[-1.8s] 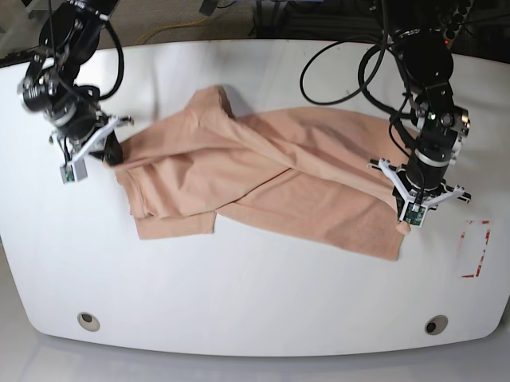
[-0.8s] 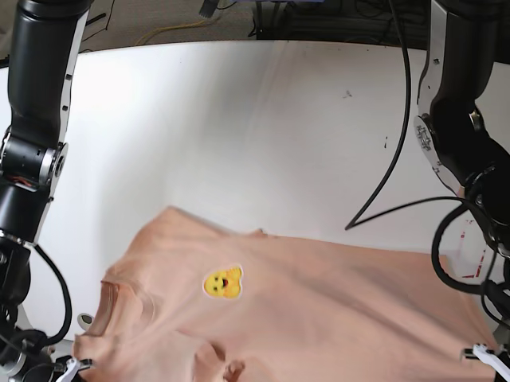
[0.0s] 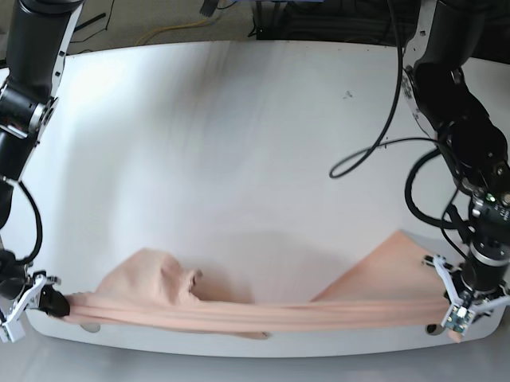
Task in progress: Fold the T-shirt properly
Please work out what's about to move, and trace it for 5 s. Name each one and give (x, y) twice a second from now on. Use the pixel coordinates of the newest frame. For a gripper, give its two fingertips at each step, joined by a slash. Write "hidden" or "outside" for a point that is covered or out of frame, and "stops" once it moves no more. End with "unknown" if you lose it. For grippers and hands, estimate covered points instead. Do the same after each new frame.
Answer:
peach T-shirt: (267, 299) (250, 235) (267, 197) (273, 193) (273, 203) stops
robot's left gripper: (464, 330)/(462, 330) (421, 203)/(419, 202) (437, 128)/(436, 127) (446, 181)/(445, 180) (431, 190)/(430, 190) (454, 196)/(429, 184) (452, 174)/(427, 161) (449, 184)/(423, 171) (447, 183)/(421, 170) (451, 183)/(426, 170) (457, 202)/(431, 190)
robot's right gripper: (63, 312)/(62, 312) (88, 180)/(87, 180) (107, 133)/(106, 133) (109, 162)/(108, 162) (116, 189)/(112, 188) (130, 177)/(105, 176) (171, 157)/(146, 156) (185, 159)/(164, 157) (179, 169)/(178, 169) (157, 212)/(157, 212) (143, 216)/(116, 216)

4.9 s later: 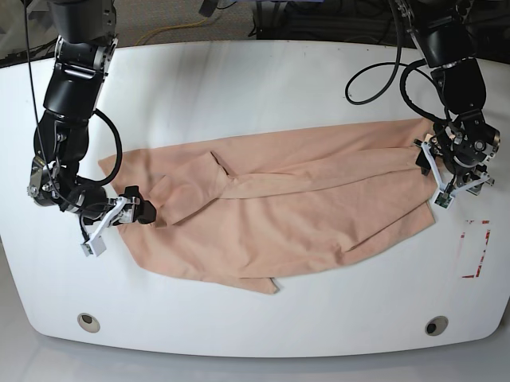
peach T-shirt: (275, 205) (275, 205) (275, 205) (277, 203) (278, 192) (276, 164) (278, 146) stops
robot's left gripper: (453, 194)/(428, 182) (481, 213)/(446, 204) (468, 163)/(434, 152) (440, 150)/(422, 144) (438, 133)/(434, 131) (454, 105)/(450, 103) (468, 111)/(442, 98) (490, 176)/(462, 165) (488, 196)/(464, 189) (480, 194)/(456, 187) (475, 204)/(452, 203)
robot's right gripper: (151, 220)/(126, 219) (128, 174)/(100, 177) (132, 172)/(103, 175) (139, 172)/(124, 173) (134, 148)/(132, 148) (131, 107)/(129, 108) (136, 107)/(101, 117) (147, 178)/(111, 190) (172, 240)/(139, 249) (197, 223)/(168, 231) (191, 219)/(190, 219)

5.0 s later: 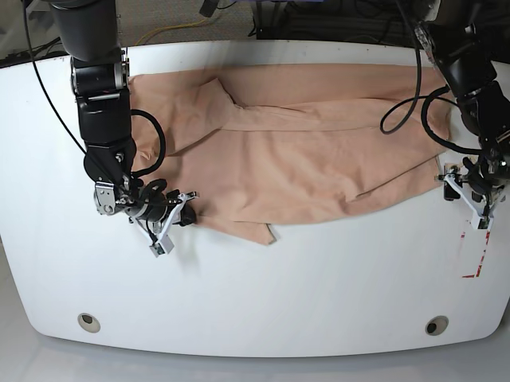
peach T-shirt: (278, 146) (278, 146) (279, 147) (281, 157) (285, 164) (281, 149) (276, 133) stops
robot's left gripper: (475, 204)/(452, 203) (460, 194)/(430, 195) (437, 198)/(426, 197) (434, 221)/(432, 221) (445, 244)/(443, 244) (442, 200)/(440, 199) (444, 159)/(443, 158) (456, 167)/(432, 153) (455, 169)/(431, 154) (456, 168)/(431, 154) (451, 153)/(428, 140)
robot's right gripper: (191, 219)/(190, 219) (192, 219)/(191, 219) (194, 217)/(193, 218) (188, 231)/(187, 231) (181, 239)/(180, 240) (167, 201)/(166, 202) (162, 158)/(147, 166) (179, 184)/(142, 202) (191, 197)/(159, 208) (207, 194)/(185, 200) (202, 196)/(202, 196)

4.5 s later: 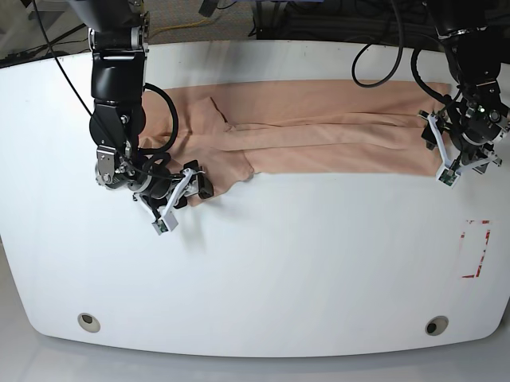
peach T-shirt: (276, 134) (276, 133) (276, 132) (276, 131) (276, 131) (275, 131) (275, 131) (274, 133) (273, 133) (263, 133) (253, 134)
robot's left gripper: (456, 168)/(431, 154) (451, 153)/(428, 140) (450, 150)/(427, 138) (449, 148)/(426, 135) (447, 146)/(424, 134) (446, 159)/(423, 147) (455, 181)/(425, 169) (461, 146)/(431, 142) (453, 141)/(425, 140) (432, 135)/(429, 135) (405, 144)/(402, 143)
robot's right gripper: (207, 194)/(185, 200) (202, 196)/(202, 196) (185, 197)/(184, 197) (145, 169)/(144, 170) (125, 157)/(122, 157) (154, 146)/(118, 158) (187, 126)/(158, 132) (197, 128)/(166, 137) stops

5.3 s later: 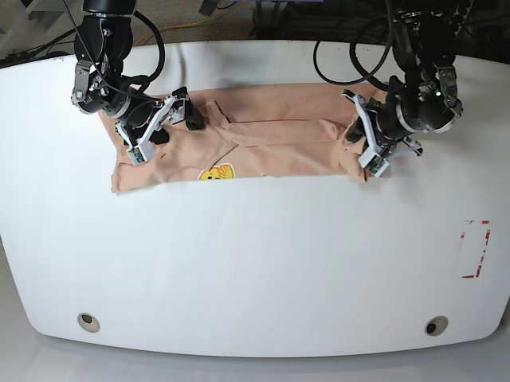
peach T-shirt: (243, 134) (231, 135) (228, 136) (228, 136) (228, 136) (228, 136) (228, 135) (228, 135) (228, 134) stops
robot's left gripper: (350, 147)/(347, 145) (287, 160)/(284, 157) (263, 155)/(258, 150) (237, 174)/(219, 149) (325, 175)/(319, 170) (287, 140)/(283, 133) (243, 147)/(240, 139) (333, 156)/(328, 149) (342, 131)/(337, 126) (342, 142)/(337, 137) (362, 159)/(356, 154)
robot's right gripper: (197, 129)/(167, 138) (198, 130)/(168, 139) (201, 131)/(170, 139) (201, 131)/(170, 139) (201, 131)/(170, 140) (201, 131)/(171, 140) (201, 131)/(171, 140) (203, 150)/(171, 161) (125, 178)/(104, 170) (147, 164)/(129, 155) (155, 159)/(153, 158)

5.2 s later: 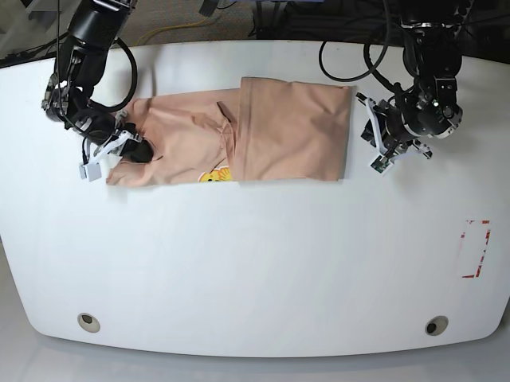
peach T-shirt: (231, 132) (223, 138) (260, 137) (265, 138) (269, 139) (269, 136) (266, 135) (265, 136) stops
robot's left gripper: (368, 148)/(362, 143) (352, 144)/(346, 140) (336, 143)/(331, 140) (336, 143)/(330, 139) (336, 142)/(330, 138) (335, 142)/(329, 138) (335, 142)/(329, 138) (343, 142)/(337, 138) (354, 152)/(348, 148) (314, 147)/(309, 141) (283, 119)/(279, 112)
robot's right gripper: (146, 161)/(144, 160) (144, 165)/(142, 166) (225, 153)/(223, 153) (244, 160)/(242, 161) (261, 162)/(258, 163) (296, 149)/(270, 165) (310, 145)/(282, 163) (277, 135)/(251, 152) (277, 166)/(251, 177) (237, 189)/(211, 199) (209, 191)/(186, 196)

